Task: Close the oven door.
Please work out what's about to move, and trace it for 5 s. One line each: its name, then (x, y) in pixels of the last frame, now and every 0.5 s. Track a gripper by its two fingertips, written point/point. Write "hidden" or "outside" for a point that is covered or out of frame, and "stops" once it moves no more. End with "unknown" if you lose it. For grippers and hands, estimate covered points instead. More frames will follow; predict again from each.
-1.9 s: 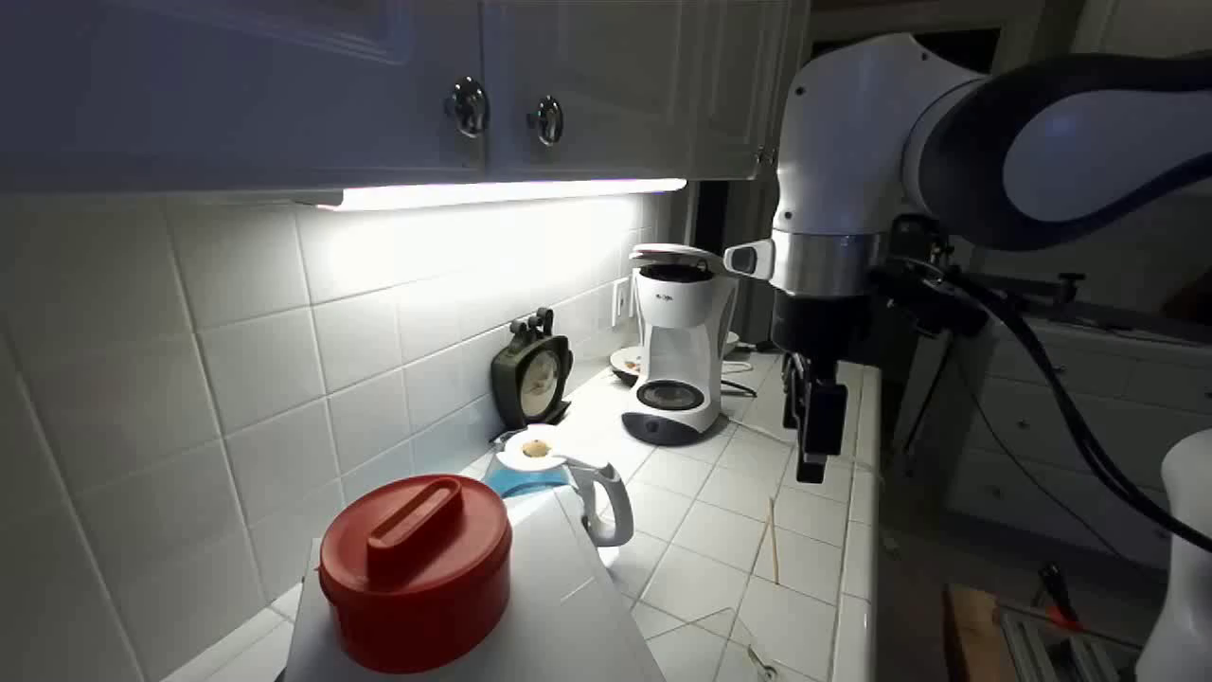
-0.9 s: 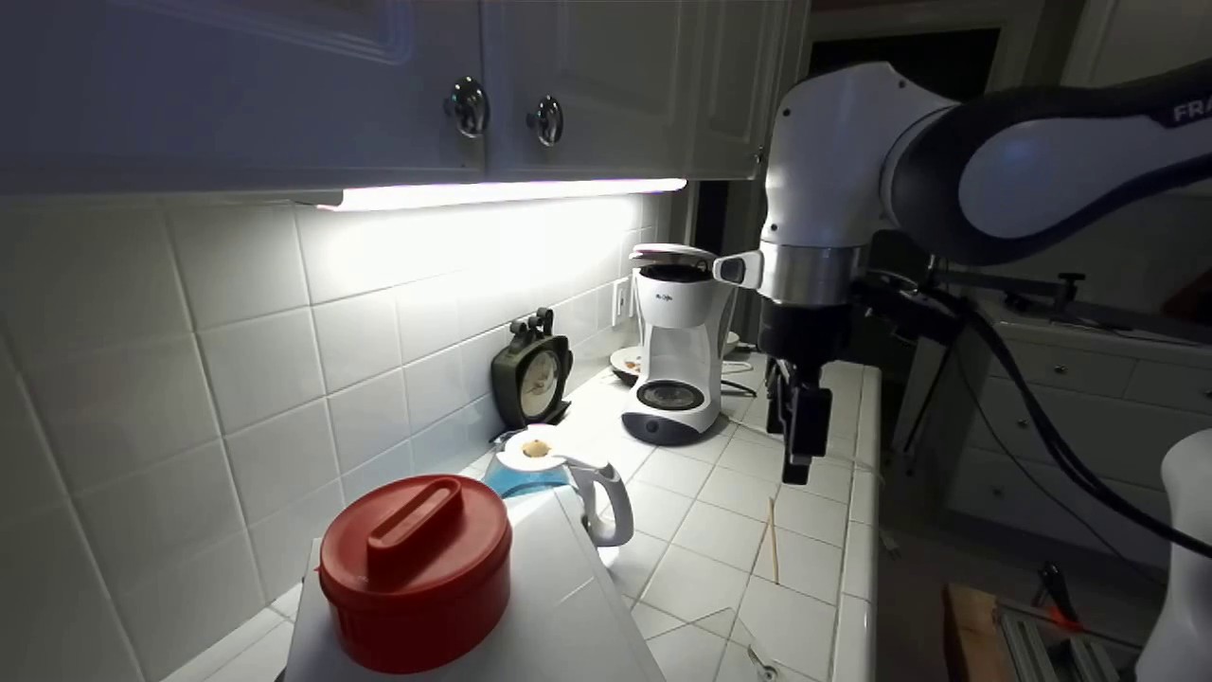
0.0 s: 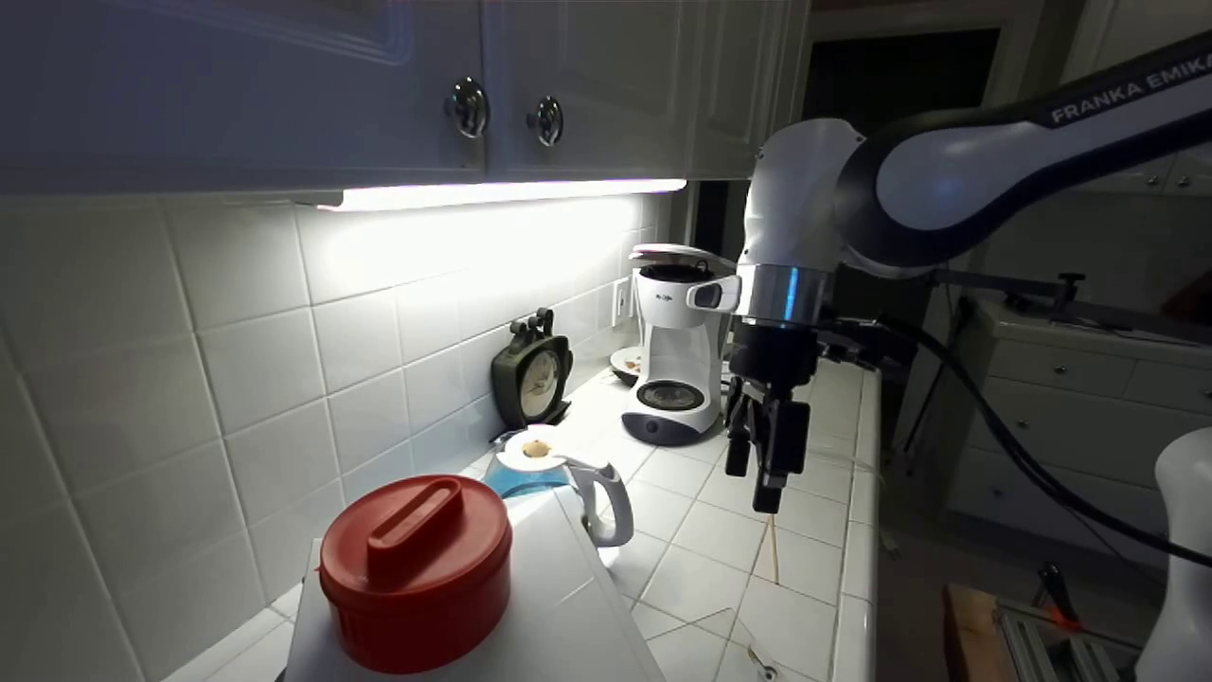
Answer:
gripper: (737, 474)/(763, 508) (731, 490)/(768, 519) (733, 505)/(775, 532) (730, 511)/(770, 536) (726, 536)/(767, 560) (728, 550)/(767, 573) (721, 565)/(758, 585) (719, 584)/(759, 604) (719, 599)/(759, 615) (722, 610)/(763, 620) (721, 616)/(760, 622)

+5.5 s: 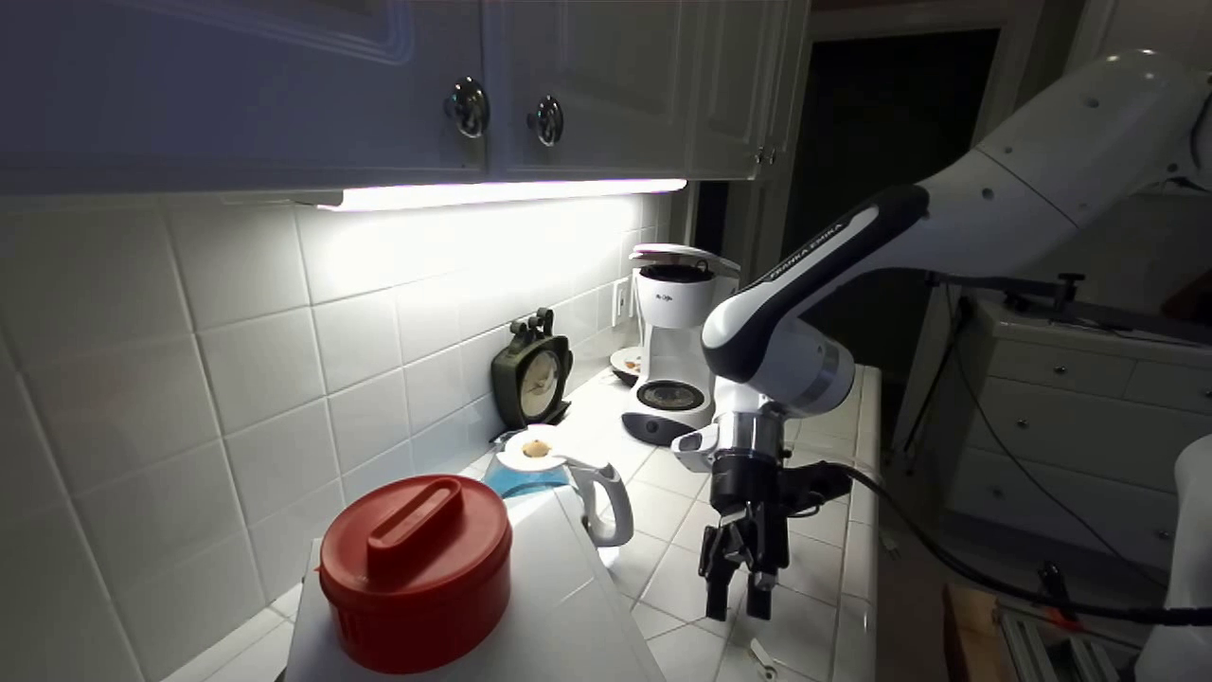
glass oven door with white handle: (720, 663) (720, 661) (722, 655) (722, 652) (721, 646) (717, 639) (674, 640) stops
gripper: (722, 621)/(761, 619) (723, 619)/(760, 608) (727, 622)/(765, 598) (727, 625)/(764, 594) (713, 617)/(752, 584) (698, 602)/(738, 563) (688, 567)/(722, 525) (677, 548)/(698, 514) (686, 516)/(692, 503) (688, 500)/(700, 497) (692, 478)/(706, 487)

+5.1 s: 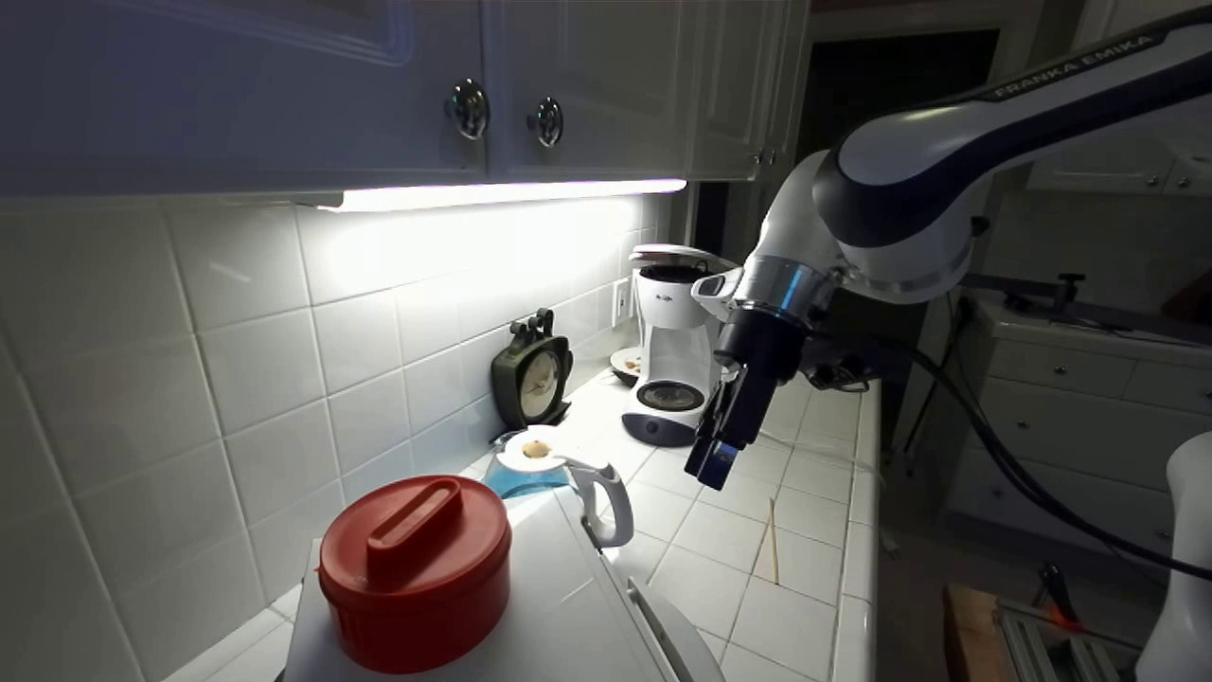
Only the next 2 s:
gripper: (695, 476)/(709, 486) (725, 463)/(735, 479) (766, 468)/(777, 486) (793, 468)/(810, 487) (806, 460)/(824, 482)

